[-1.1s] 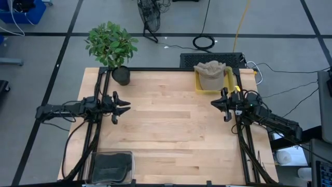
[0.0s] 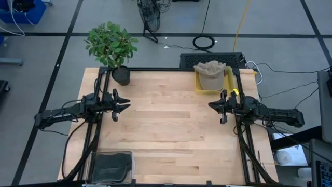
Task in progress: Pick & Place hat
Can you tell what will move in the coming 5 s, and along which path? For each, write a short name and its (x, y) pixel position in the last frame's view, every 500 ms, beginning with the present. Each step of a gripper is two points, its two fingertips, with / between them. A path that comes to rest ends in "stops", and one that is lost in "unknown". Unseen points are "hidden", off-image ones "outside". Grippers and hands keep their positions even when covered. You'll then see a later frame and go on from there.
robot's left gripper: (131, 102)/(131, 105) (131, 102)/(132, 106) (132, 103)/(132, 106) (132, 110)/(131, 114) (132, 107)/(132, 111) stops

